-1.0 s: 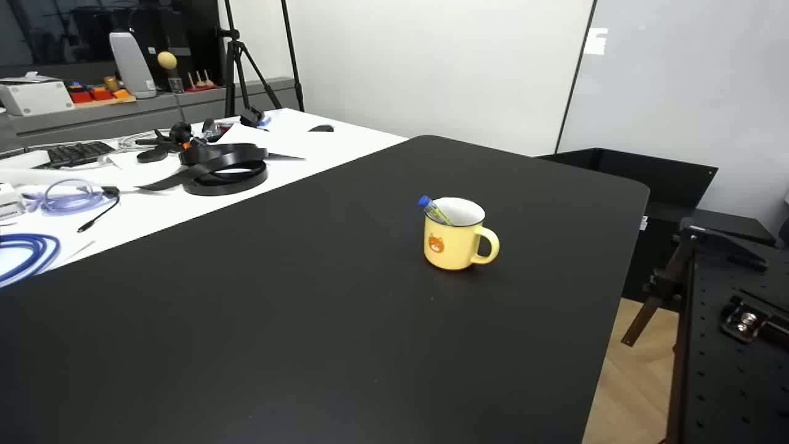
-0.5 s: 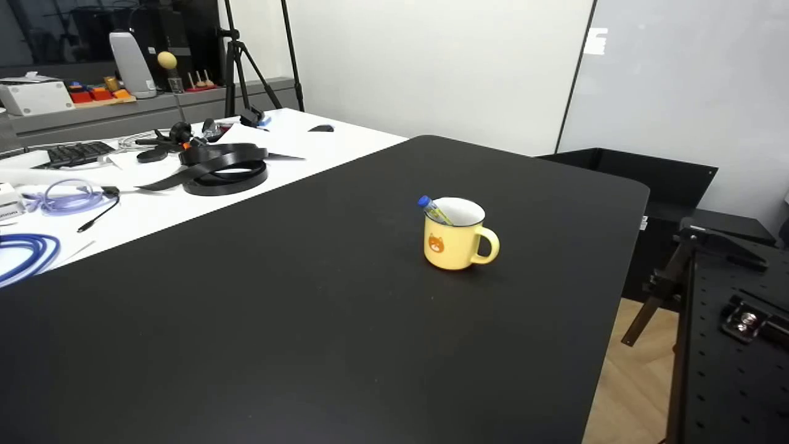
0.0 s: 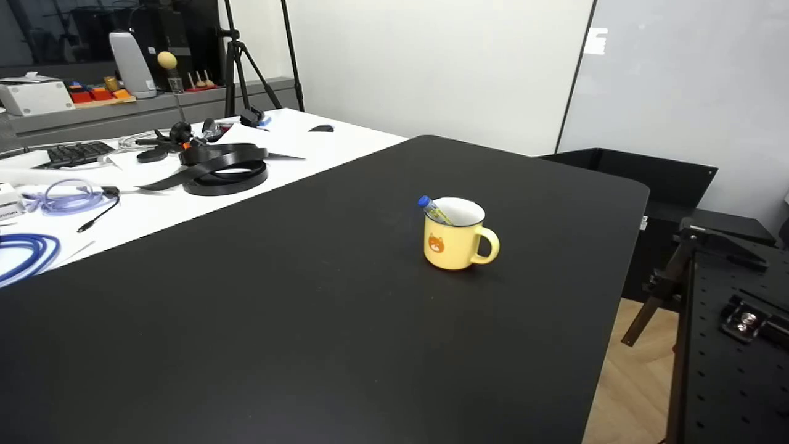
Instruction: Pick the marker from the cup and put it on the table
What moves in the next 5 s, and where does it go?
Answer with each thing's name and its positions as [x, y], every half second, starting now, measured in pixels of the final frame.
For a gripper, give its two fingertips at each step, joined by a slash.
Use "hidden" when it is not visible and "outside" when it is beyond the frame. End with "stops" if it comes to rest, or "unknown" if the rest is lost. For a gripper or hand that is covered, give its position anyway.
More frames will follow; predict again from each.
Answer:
blue-capped marker: [448, 227] [448, 227] [448, 227] [448, 227] [448, 227] [448, 227] [448, 227] [449, 226] [446, 218] [435, 199] [424, 180]
gripper: outside [435, 63]/[383, 84] [409, 105]/[366, 130] [411, 133]/[372, 161] [413, 144]/[373, 171] [415, 161]/[381, 192] [438, 173]/[409, 207] [445, 189]/[426, 214] [438, 201]/[433, 210] [430, 193]/[425, 201] [410, 154]/[406, 164]

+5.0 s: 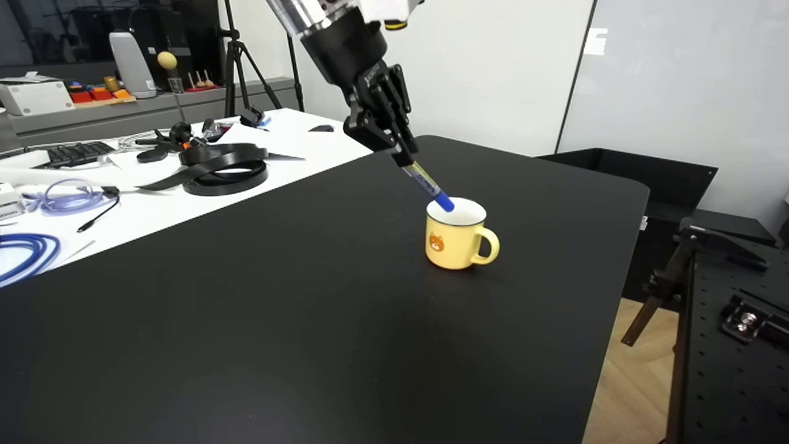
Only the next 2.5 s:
blue-capped marker: [424, 180] [427, 175] [415, 194] [406, 237] [411, 265] [402, 289]
gripper: [410, 154]/[406, 164] [412, 141]/[409, 152] [398, 167]/[396, 176] [390, 212]/[387, 220] [397, 235]/[392, 246] [399, 220]/[381, 247]

